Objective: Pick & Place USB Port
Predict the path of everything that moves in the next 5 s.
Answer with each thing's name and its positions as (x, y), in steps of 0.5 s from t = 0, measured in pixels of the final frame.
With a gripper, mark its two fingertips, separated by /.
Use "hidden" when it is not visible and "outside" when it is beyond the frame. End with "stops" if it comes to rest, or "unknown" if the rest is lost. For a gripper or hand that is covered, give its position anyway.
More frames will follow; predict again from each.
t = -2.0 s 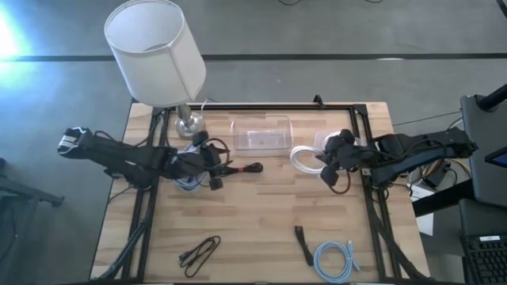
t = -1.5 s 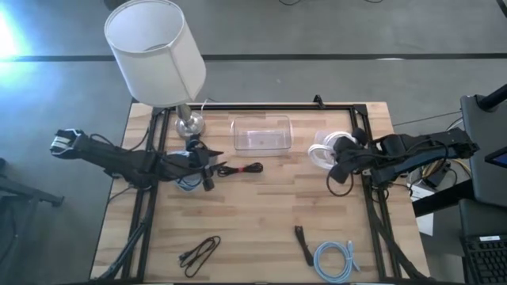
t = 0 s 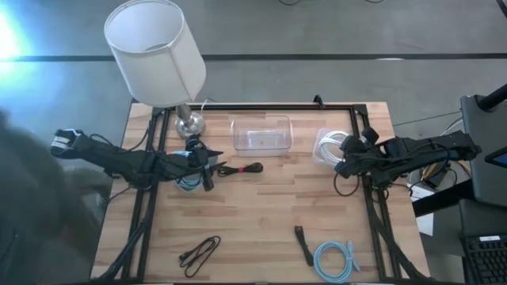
coiled light blue cable: (334, 261) (334, 261) (334, 261) (334, 261) (334, 261) (334, 261) (334, 261) (334, 261) (327, 248) (308, 213) (285, 184)
robot's left gripper: (223, 152)/(226, 160) (223, 152)/(226, 160) (223, 152)/(226, 160) (223, 152)/(226, 160) (224, 154)/(226, 162) (224, 154)/(227, 162) (224, 154)/(227, 162) (224, 154)/(227, 162) (224, 154)/(227, 161) (228, 159)/(231, 166) (248, 170)/(249, 177)
robot's right gripper: (340, 148)/(341, 147) (339, 150)/(340, 148) (341, 147)/(346, 142) (345, 140)/(350, 135) (321, 186)/(324, 179) (335, 237)/(338, 228) (335, 251)/(336, 241) (330, 249)/(332, 240) (330, 241)/(330, 241) (313, 194)/(313, 194) (294, 167)/(294, 167)

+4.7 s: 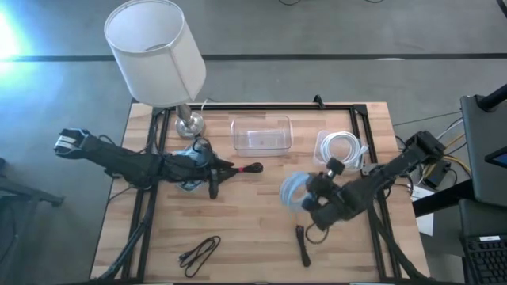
coiled light blue cable: (297, 192) (277, 180) (277, 177) (274, 177) (264, 173) (236, 166) (204, 163) (197, 169) (195, 170) (191, 170) (189, 170)
robot's left gripper: (234, 164)/(236, 171) (257, 179)/(258, 186) (269, 184)/(270, 192) (269, 182)/(269, 186) (259, 177)/(259, 178) (232, 166)/(232, 166) (201, 163)/(201, 163) (199, 176)/(199, 176) (193, 171)/(193, 172) (176, 167)/(179, 170) (175, 162)/(179, 166)
robot's right gripper: (308, 176)/(308, 175) (287, 164)/(287, 164) (285, 160)/(285, 160) (283, 162)/(284, 161) (281, 170)/(284, 165) (281, 171)/(285, 163) (281, 171)/(285, 163) (282, 171)/(286, 163) (283, 171)/(286, 163) (282, 173)/(285, 165) (282, 175)/(285, 167)

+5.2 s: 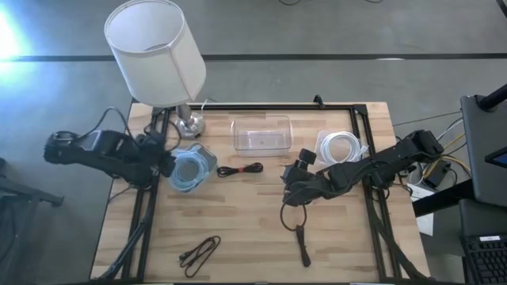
small bundled black cable: (303, 246) (303, 246) (303, 246) (303, 246) (302, 248) (302, 249) (300, 241) (292, 199) (280, 147) (270, 131) (262, 135)
robot's left gripper: (172, 153)/(176, 157) (202, 148)/(204, 153) (223, 165)/(225, 171) stops
robot's right gripper: (282, 175)/(285, 167) (281, 179)/(284, 170) (286, 205)/(289, 197) (305, 226)/(309, 221) (299, 230)/(303, 224) (296, 234)/(299, 228) (295, 232)/(295, 231) (288, 189)/(289, 188) (274, 135)/(274, 134) (266, 122)/(266, 122) (259, 127)/(260, 125)

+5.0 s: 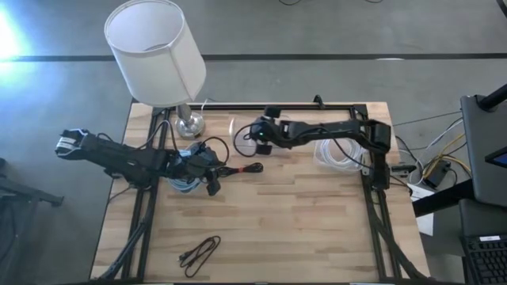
robot's right gripper: (259, 127)/(260, 125) (259, 127)/(260, 122) (252, 154)/(253, 146) (247, 172)/(246, 164) (252, 172)/(252, 165) (256, 172)/(256, 166) (256, 169)/(256, 163) (252, 175)/(252, 169) (252, 178)/(252, 171) (251, 173)/(251, 166) (247, 170)/(247, 163)

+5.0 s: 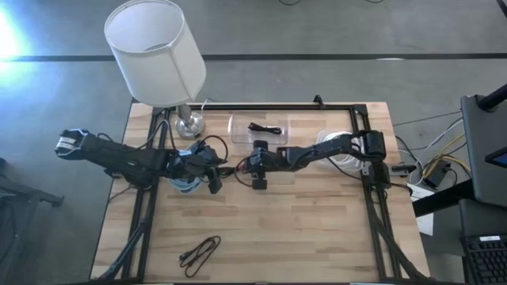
black cable with red tie: (238, 169) (238, 169) (238, 169) (241, 168) (251, 165) (253, 163) (253, 162) (259, 146) (264, 128) (259, 129) (259, 132)
robot's left gripper: (227, 161)/(229, 166) (227, 161)/(229, 167) (227, 162)/(229, 167) (232, 169)/(233, 174) (243, 169)/(244, 174) (239, 165)/(242, 173) (242, 166)/(243, 167) (257, 152)/(257, 153) (260, 125)/(260, 127) stops
robot's right gripper: (247, 170)/(247, 163) (248, 168)/(248, 161) (246, 168)/(246, 162) (248, 172)/(248, 164) (262, 172)/(262, 164) (265, 173)/(265, 165) (265, 173)/(265, 166) (284, 174)/(286, 168) (282, 178)/(283, 172) stops

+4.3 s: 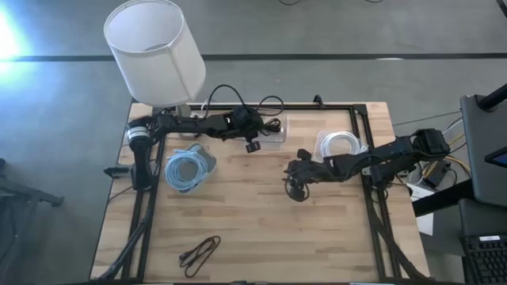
loosely looped black cable: (200, 256) (200, 256) (200, 256) (200, 256) (200, 256) (202, 253) (207, 248) (212, 242) (227, 222) (248, 178) (254, 136)
robot's left gripper: (257, 127)/(258, 129) (256, 124)/(258, 130) (258, 126)/(260, 133) (243, 163)/(244, 170) (222, 211)/(224, 218) (211, 241)/(213, 246) (209, 242)/(212, 247) (209, 242)/(210, 245) (235, 209)/(235, 209) (252, 162)/(252, 162) (258, 115)/(258, 115)
robot's right gripper: (283, 179)/(284, 173) (283, 179)/(284, 173) (283, 179)/(284, 173) (283, 179)/(284, 174) (280, 178)/(281, 172) (270, 167)/(270, 161) (266, 161)/(267, 154) (266, 161)/(267, 155) (267, 163)/(267, 156) (281, 168)/(282, 162) (289, 169)/(290, 164)

